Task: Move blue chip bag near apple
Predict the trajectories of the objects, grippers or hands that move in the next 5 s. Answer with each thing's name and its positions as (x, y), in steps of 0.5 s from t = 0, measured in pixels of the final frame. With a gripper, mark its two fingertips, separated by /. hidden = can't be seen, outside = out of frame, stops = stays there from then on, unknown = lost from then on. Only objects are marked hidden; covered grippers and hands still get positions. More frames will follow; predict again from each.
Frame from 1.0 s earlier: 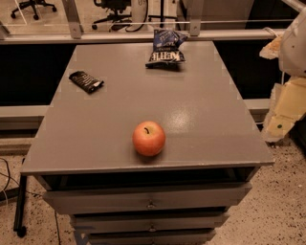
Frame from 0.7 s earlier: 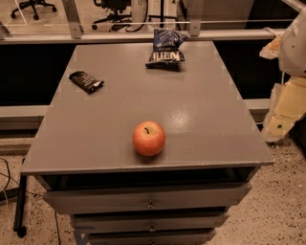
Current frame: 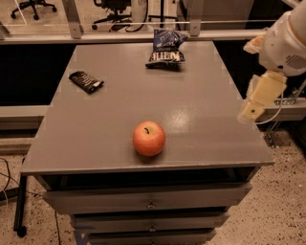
blue chip bag: (166, 49) (166, 49) (166, 49) (166, 49) (166, 49) (166, 49) (164, 49) (161, 48) (162, 49) (166, 47) (170, 44)
robot gripper: (243, 120)/(245, 48) (209, 90)/(224, 33) (201, 78)/(219, 26) (195, 76)/(216, 28) (175, 74)/(201, 36) (160, 67)/(179, 45) (151, 62)/(173, 41) (153, 57)/(171, 44) (165, 56)/(170, 50) (167, 53)/(171, 48) (171, 46)/(174, 42)

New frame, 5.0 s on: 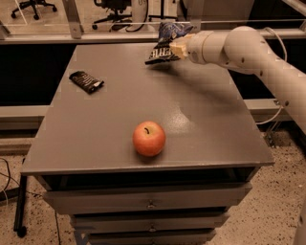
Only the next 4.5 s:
blue chip bag: (170, 44) (172, 51) (173, 58) (178, 67) (185, 81) (182, 90) (178, 94) (175, 97) (174, 100) (170, 100)
robot gripper: (171, 46)/(174, 42) (175, 52)/(178, 47) (179, 58)/(182, 53) (185, 67)/(188, 61) (193, 81)/(195, 75) (189, 90)/(192, 85) (185, 95)/(188, 89) (182, 97)/(185, 91) (180, 100)/(183, 94) (181, 115)/(194, 85)

